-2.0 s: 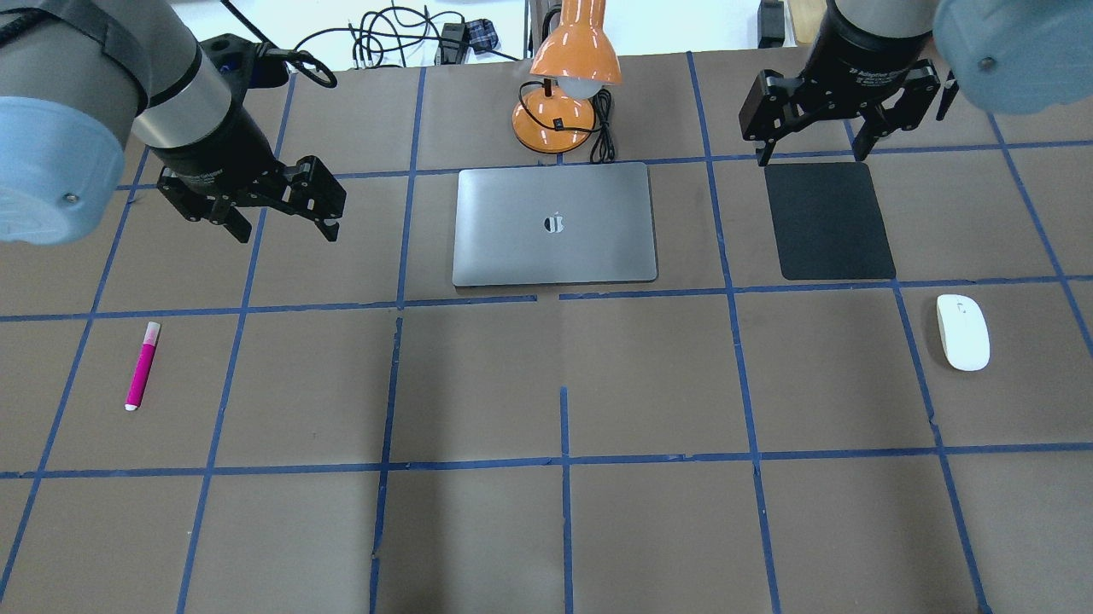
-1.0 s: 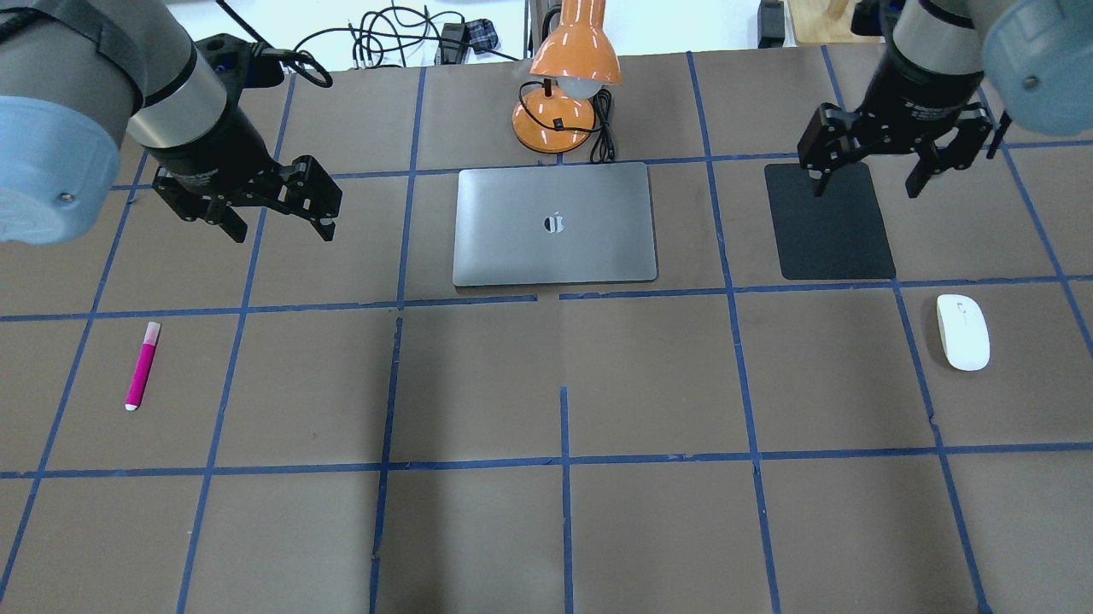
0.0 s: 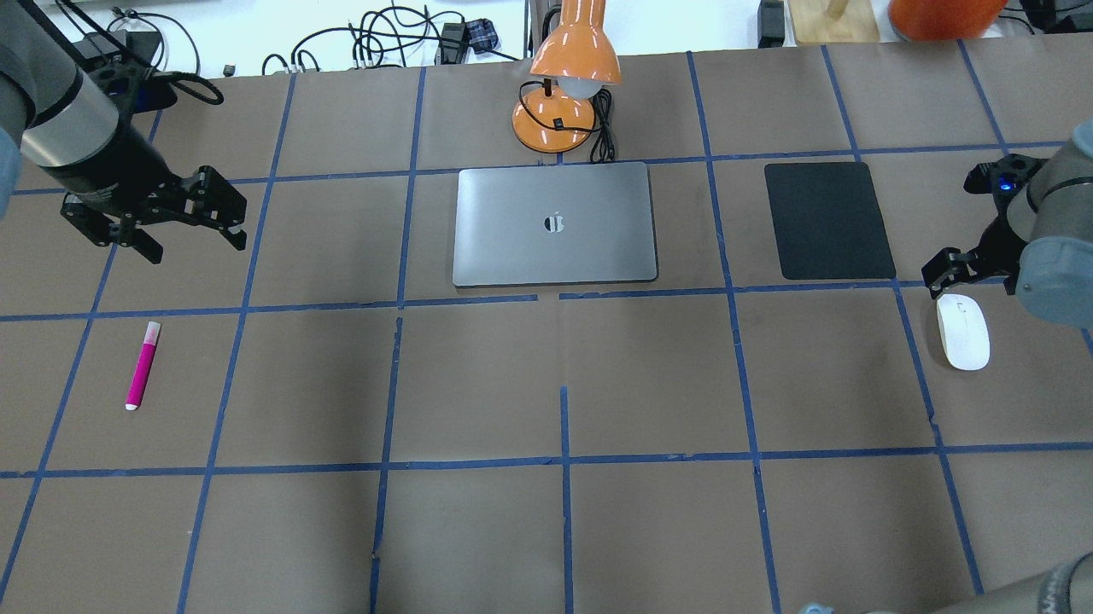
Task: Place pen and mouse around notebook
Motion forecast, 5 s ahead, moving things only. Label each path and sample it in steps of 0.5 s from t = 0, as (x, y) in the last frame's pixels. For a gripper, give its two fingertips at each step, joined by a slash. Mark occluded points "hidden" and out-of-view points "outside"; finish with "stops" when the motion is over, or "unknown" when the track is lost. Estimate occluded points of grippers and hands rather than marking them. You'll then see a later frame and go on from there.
pink pen: (142, 365) (142, 365) (142, 365) (142, 365) (142, 365) (142, 365) (142, 365) (144, 357) (187, 324) (229, 291) (307, 286)
white computer mouse: (963, 331) (963, 331) (964, 332) (949, 299) (912, 222) (841, 223) stops
robot's left gripper: (132, 267)/(207, 256) (65, 298)/(133, 290) (70, 327)/(134, 327) (97, 354)/(155, 352) (115, 359)/(168, 357) (133, 361)/(167, 360) (143, 360)/(156, 360) (121, 349)/(131, 349) (122, 315)/(133, 312) (216, 276)/(227, 271) (344, 268)/(353, 260)
robot's right gripper: (934, 294)/(1001, 291) (927, 310)/(992, 308) (936, 320)/(982, 317) (947, 269)/(991, 265) (849, 205)/(888, 200) (819, 210)/(857, 207) (802, 173)/(863, 167) (749, 159)/(823, 154) (715, 167)/(800, 162) (731, 166)/(819, 161) (729, 159)/(817, 156)

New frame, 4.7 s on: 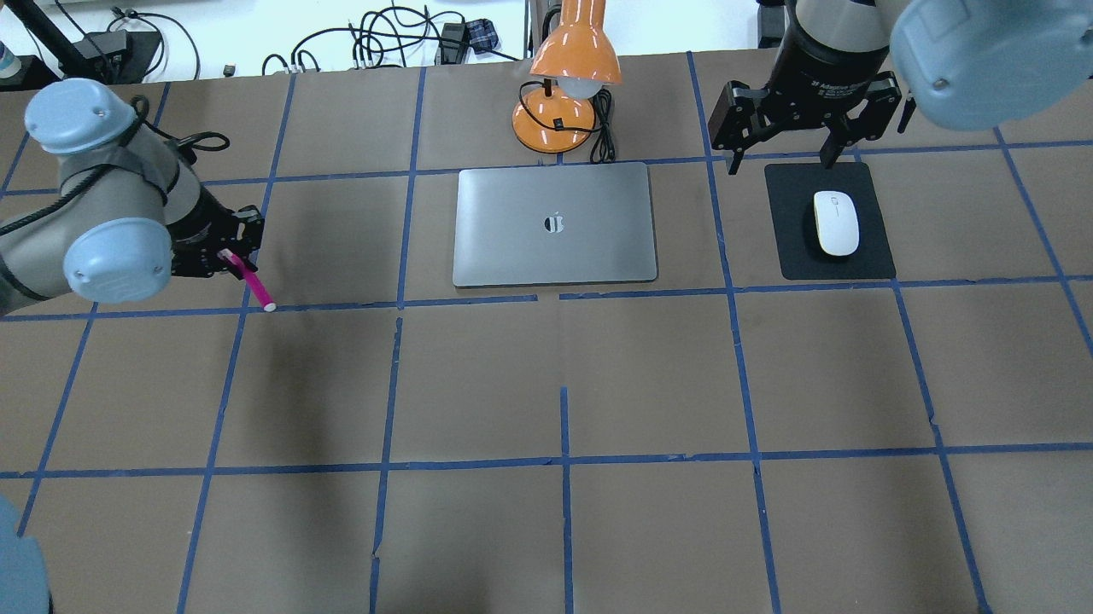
pink pen: (248, 276) (352, 294) (456, 311) (523, 324) (540, 330) (551, 337) (555, 342) stops
robot's left gripper: (269, 268)/(279, 262) (394, 277)/(401, 269) (479, 309)/(484, 300) (519, 328)/(522, 317) (539, 334)/(541, 323) (545, 342)/(546, 331) (549, 344)/(551, 334) (550, 350)/(554, 329) (521, 328)/(543, 278) (437, 262)/(488, 218) (317, 215)/(390, 193)

